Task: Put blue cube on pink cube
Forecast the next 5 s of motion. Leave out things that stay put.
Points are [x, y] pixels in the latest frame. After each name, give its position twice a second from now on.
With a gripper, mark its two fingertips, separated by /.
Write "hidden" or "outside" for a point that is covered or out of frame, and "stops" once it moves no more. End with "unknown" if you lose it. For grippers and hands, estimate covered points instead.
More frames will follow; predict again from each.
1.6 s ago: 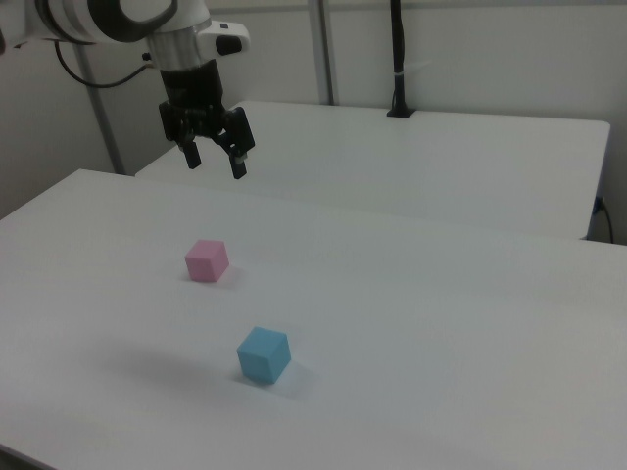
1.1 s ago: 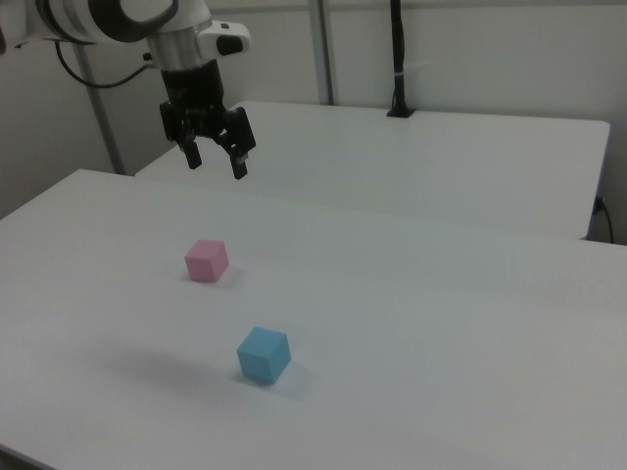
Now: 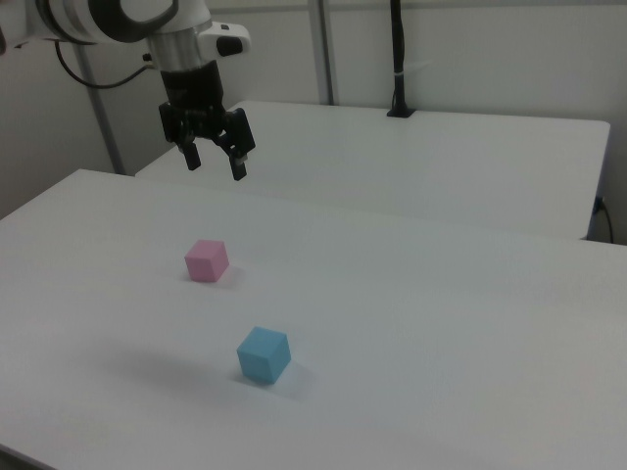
gripper: [241, 178]/[199, 170] [241, 179]/[199, 170] [239, 183]/[197, 174] [234, 191]/[192, 182] [235, 194]/[192, 185] [253, 200]/[208, 191] [269, 269]/[227, 258] [281, 320]/[240, 310] [291, 351]/[249, 341] [289, 358]/[252, 348] [284, 358]/[258, 351]

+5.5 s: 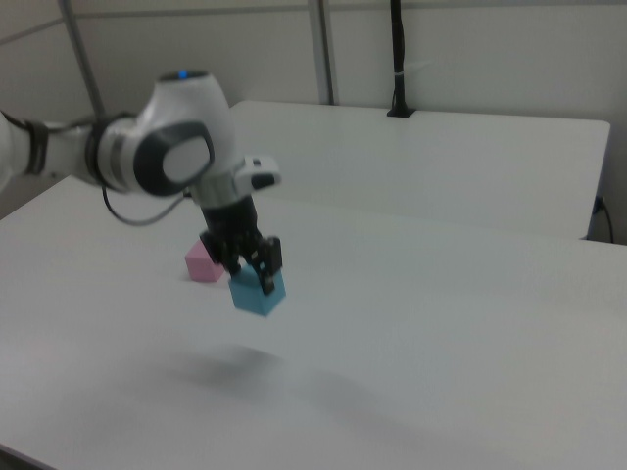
blue cube: [258, 289] [231, 241] [219, 218] [217, 214] [211, 216] [204, 219] [196, 222] [197, 231] [201, 238] stops
gripper: [271, 293]/[245, 287] [240, 228]/[213, 222] [236, 218]/[210, 213] [236, 221]/[212, 217] [219, 199]/[194, 197] [203, 190]/[180, 187] [203, 217]/[180, 215] [213, 243]/[191, 242] [211, 240]/[189, 238] [212, 236]/[189, 234] [216, 236]/[181, 236]

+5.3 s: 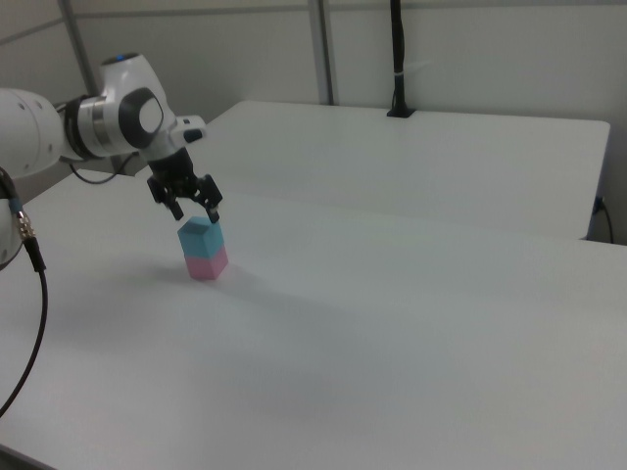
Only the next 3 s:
gripper: [216, 223]/[183, 221] [224, 186]/[197, 175] [235, 171]/[206, 155] [249, 171]/[211, 158] [257, 168]/[218, 155] [265, 167]/[225, 153] [258, 167]/[217, 152]

